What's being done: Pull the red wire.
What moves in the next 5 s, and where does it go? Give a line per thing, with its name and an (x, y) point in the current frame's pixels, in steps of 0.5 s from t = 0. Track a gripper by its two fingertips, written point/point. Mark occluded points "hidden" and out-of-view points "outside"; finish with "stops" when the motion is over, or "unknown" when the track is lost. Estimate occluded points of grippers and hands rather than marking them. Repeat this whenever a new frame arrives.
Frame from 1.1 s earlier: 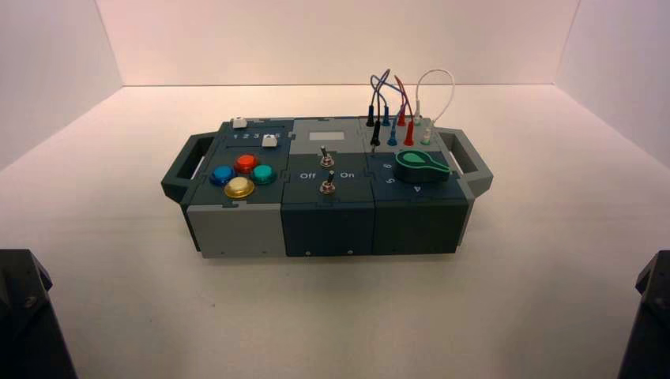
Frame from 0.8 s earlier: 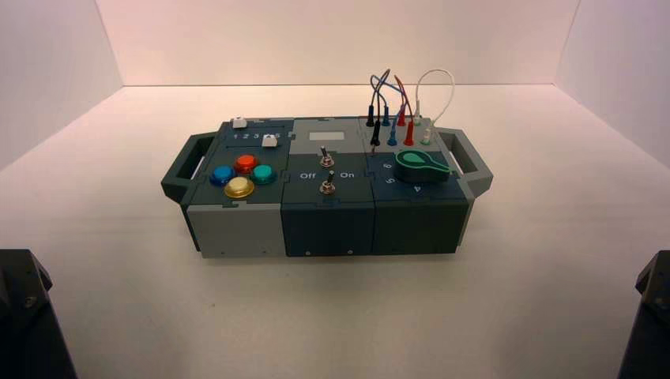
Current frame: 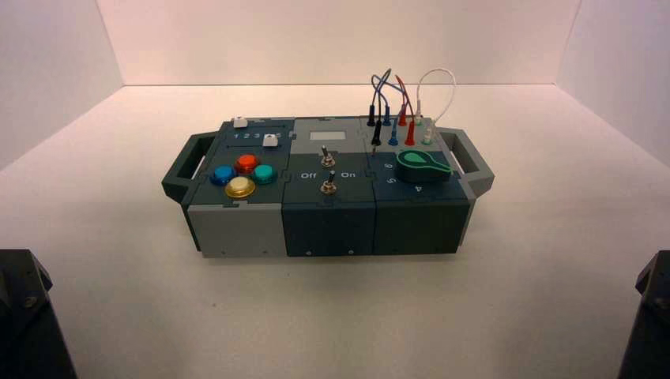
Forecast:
robot's left gripper: outside outside outside outside (239, 6)/(239, 6) (236, 10)/(236, 10) outside outside stops
robot's right gripper: outside outside outside outside (457, 77)/(504, 57) (416, 94)/(460, 71) (403, 104)/(446, 79) (401, 117)/(442, 90) (401, 127)/(438, 99) (400, 132)/(431, 109) (403, 129)/(424, 113)

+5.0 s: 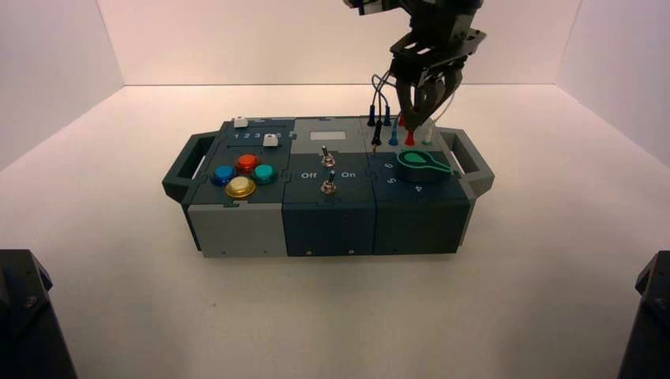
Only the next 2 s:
robot's right gripper: (403, 129)/(424, 113) (407, 129)/(415, 123) (411, 108)/(416, 105) (412, 105)/(417, 102) (415, 123)/(446, 104)

